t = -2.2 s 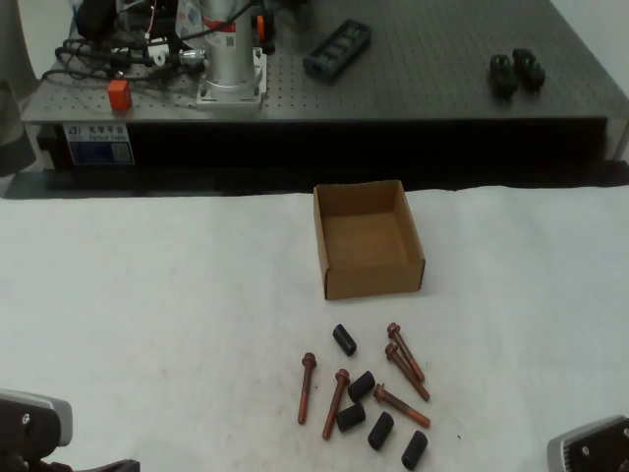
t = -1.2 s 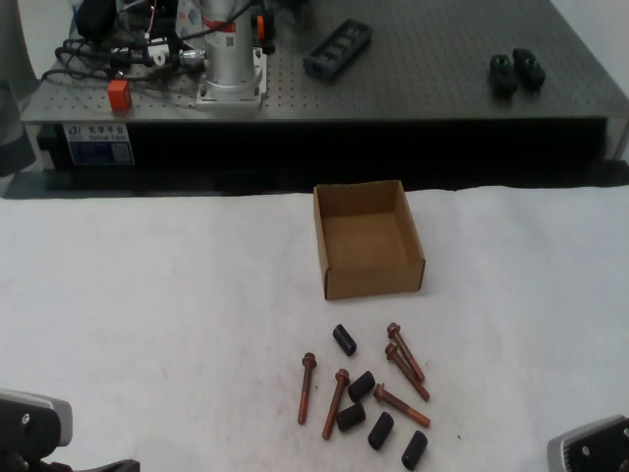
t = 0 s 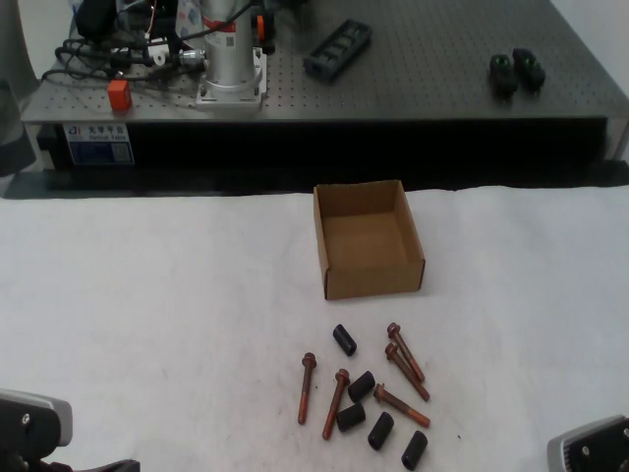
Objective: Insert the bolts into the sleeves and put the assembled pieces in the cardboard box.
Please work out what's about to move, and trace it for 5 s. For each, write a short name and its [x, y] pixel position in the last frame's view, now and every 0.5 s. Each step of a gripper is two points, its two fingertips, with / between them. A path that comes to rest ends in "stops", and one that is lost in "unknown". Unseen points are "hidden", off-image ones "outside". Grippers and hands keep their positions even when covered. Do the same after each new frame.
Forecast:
rusty bolt: [406, 352] [406, 352] [406, 352] [406, 352] [406, 352] [406, 352] [407, 352] [416, 346] [462, 365] [498, 423] [500, 435]
left gripper: [134, 460]/[140, 465] [136, 453]/[142, 458] [143, 432]/[149, 439] [147, 432]/[163, 440] [150, 432]/[177, 442] [153, 433]/[191, 443] outside outside [287, 400]/[313, 428] [330, 400]/[360, 420] [341, 416]/[369, 432]
right gripper: outside outside [487, 417]/[494, 405] [457, 393]/[468, 383] [427, 369]/[443, 362] [396, 345]/[417, 340] [401, 351]/[416, 346] [412, 351]/[423, 345] [454, 364]/[465, 356] [488, 416]/[497, 404] [489, 426]/[498, 413]

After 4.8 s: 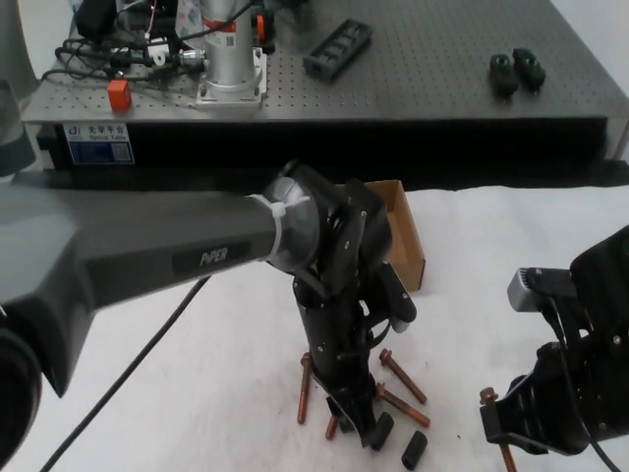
rusty bolt: [500, 435] [500, 435] [500, 437] [469, 301] [442, 266] [416, 232] [403, 226] [386, 241] [366, 224] [375, 198] [394, 239]
black sleeve: [351, 417] hidden hidden hidden hidden [401, 305] [400, 300] [385, 271] [367, 234] hidden [401, 250]
left gripper: [335, 406]/[363, 426] [350, 431]/[379, 441] [355, 436]/[371, 440] [353, 375]/[369, 381] [376, 349]/[389, 358] [400, 324]/[410, 336] [408, 308]/[418, 321] [393, 276]/[403, 287] [367, 211]/[381, 219] [361, 183]/[381, 186] [363, 212]/[391, 212]
right gripper: [489, 426]/[498, 413] [489, 426]/[498, 413] [490, 428]/[499, 415] [458, 297]/[465, 289] [431, 260]/[438, 251] [403, 222]/[411, 212] [390, 215]/[398, 204] [400, 219]/[408, 206] [450, 222]/[460, 208] [499, 240]/[510, 228] [499, 250]/[511, 239]

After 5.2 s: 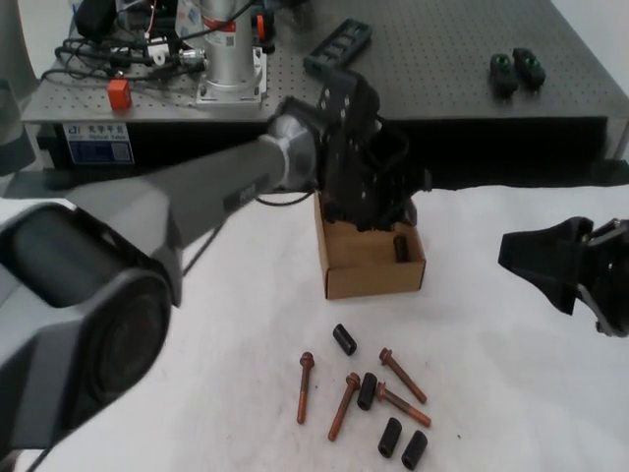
rusty bolt: [402, 376] [402, 376] [402, 376] [416, 363] [458, 340] [512, 319] [522, 299] [503, 244] [462, 214] [446, 241] [423, 235]
black sleeve: [390, 438] [390, 438] [390, 438] [390, 438] [390, 438] [390, 438] [388, 422] [397, 368] [424, 318] [434, 306] [429, 295]
left gripper: [364, 224]/[395, 222] [274, 205]/[309, 209] [257, 269]/[256, 308] [270, 350]/[285, 366] [319, 407]/[351, 404] [379, 430]/[409, 436] [379, 431]/[403, 437] [392, 376]/[408, 386] [428, 329]/[440, 344] [440, 319]/[451, 333] [418, 271]/[430, 281]
right gripper: [499, 254]/[511, 243] [432, 342]/[456, 344] [396, 382]/[419, 377] [408, 367]/[424, 360] [451, 334]/[462, 328] [501, 306]/[512, 298] [509, 285]/[520, 276] [489, 229]/[501, 218] [451, 197]/[462, 184] [437, 225]/[447, 211] [454, 246]/[464, 229]

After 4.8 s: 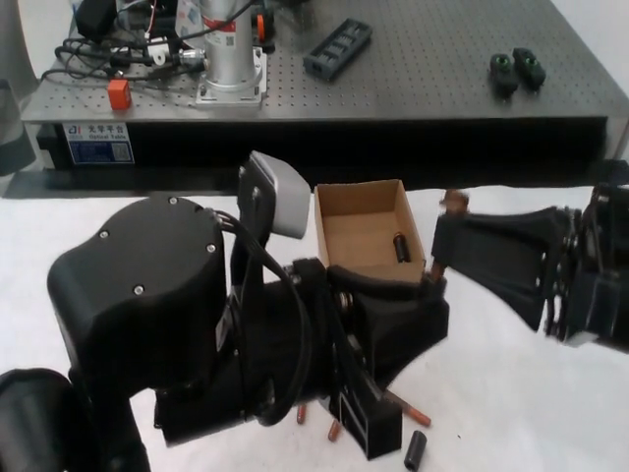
rusty bolt: [439, 258] [398, 201] [375, 183] [383, 222] [388, 254] hidden [388, 254] [388, 254] hidden hidden hidden
rusty bolt: [402, 405] [402, 405] [402, 405] [402, 405] [402, 405] [402, 405] [433, 363] [522, 342] [572, 392] [561, 375] [503, 285]
black sleeve: [429, 295] hidden hidden hidden [386, 247] hidden [386, 247] [386, 247] hidden hidden hidden
black sleeve: [416, 450] [416, 450] [416, 450] [416, 450] [416, 450] [416, 450] [416, 450] [416, 450] [416, 450] [418, 440] [428, 386]
left gripper: [435, 308]/[447, 321] [391, 216]/[405, 223] [359, 157]/[377, 160] [344, 150]/[370, 151] [323, 156]/[354, 156] [279, 220]/[305, 221] [290, 276]/[319, 275] [363, 376]/[392, 380] [408, 413]/[433, 429] [410, 447]/[431, 453] [425, 390]/[441, 400]
right gripper: [432, 246]/[443, 229] [485, 245]/[496, 230] [509, 261]/[524, 244] [489, 303]/[515, 279] [464, 346]/[495, 319] [415, 397]/[434, 381] [428, 370]/[441, 361] [514, 339]/[525, 330] [560, 384]/[572, 374] [550, 366]/[561, 356] [491, 272]/[501, 262]

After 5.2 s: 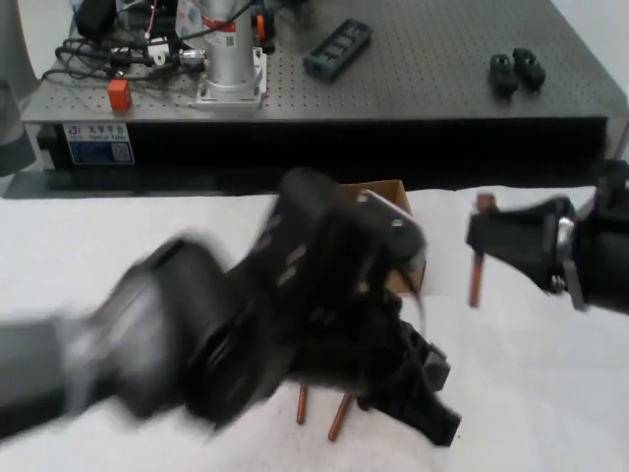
rusty bolt: [480, 250] [451, 221] [448, 230] [417, 191] [398, 179] [381, 230] [363, 261] [357, 269] stops
black sleeve: [432, 365] [443, 302] [439, 288] [413, 207] hidden [377, 233] [359, 257] hidden hidden [349, 269] [349, 269]
black sleeve: hidden hidden hidden [344, 339] [344, 339] [344, 339] [344, 339] [344, 339] [344, 339] [356, 330] [476, 258]
left gripper: [431, 368]/[445, 379] [449, 306]/[460, 317] [445, 290]/[456, 300] [412, 209]/[427, 215] [388, 170]/[405, 173] [373, 222]/[391, 224] [318, 142]/[347, 146] [256, 182]/[282, 188] [197, 298]/[210, 308] [250, 353]/[275, 349] [286, 360]/[319, 375]
right gripper: [468, 235]/[477, 224] [439, 202]/[448, 189] [437, 219]/[446, 205] [475, 215]/[486, 201] [521, 205]/[532, 191] [529, 207]/[540, 193] [476, 261]/[510, 237] [409, 312]/[443, 290] [341, 355]/[362, 342] [352, 341]/[367, 333] [470, 266]/[484, 255]

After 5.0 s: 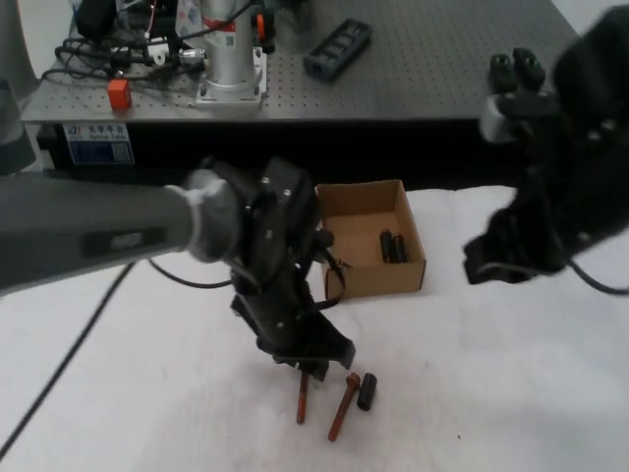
rusty bolt: [306, 387] [309, 381] [312, 374] [345, 261] [366, 194] [387, 181] [406, 174] [383, 209] [374, 254] stops
black sleeve: [367, 391] [367, 391] [367, 391] [367, 391] [367, 391] [367, 391] [367, 391] [367, 391] [369, 390] [375, 384] [376, 383]
black sleeve: [476, 258] [490, 256] [504, 254] [418, 268] [367, 258] [386, 198] [413, 150] hidden [373, 248] stops
left gripper: [286, 360]/[319, 375] [296, 367]/[318, 377] [306, 374]/[317, 379] [345, 253]/[354, 260] [371, 182]/[379, 190] [372, 189]/[383, 201] [360, 257]/[377, 271] [339, 408]/[363, 412] [338, 413]/[358, 417] [335, 396]/[350, 400] [335, 390]/[348, 394]
right gripper: [470, 266]/[484, 255] [483, 267]/[496, 256] [496, 268]/[509, 258] [410, 286]/[419, 273] [358, 278]/[366, 264] [378, 215]/[386, 203] [398, 177]/[410, 169] [374, 214]/[391, 210] [370, 218]/[399, 215] [393, 141]/[411, 123] [420, 84]/[418, 41]

